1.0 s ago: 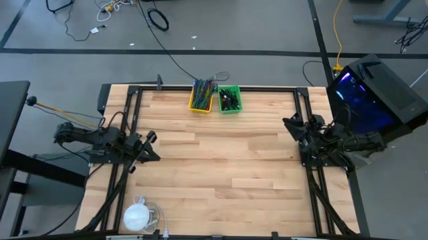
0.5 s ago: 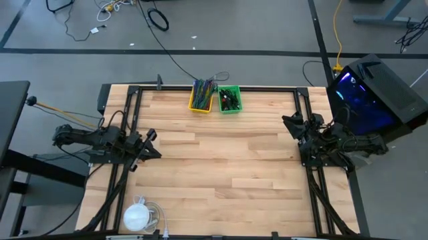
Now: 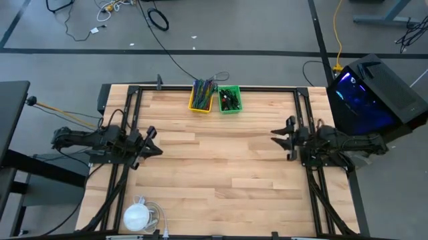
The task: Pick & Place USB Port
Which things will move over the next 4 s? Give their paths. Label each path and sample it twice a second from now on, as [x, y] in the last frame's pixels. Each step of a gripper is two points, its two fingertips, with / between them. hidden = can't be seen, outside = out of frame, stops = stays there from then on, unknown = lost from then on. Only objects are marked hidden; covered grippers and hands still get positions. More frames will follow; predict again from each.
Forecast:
robot's left gripper: [163, 153]/[162, 154] [164, 148]/[164, 149] [165, 145]/[165, 147] stops

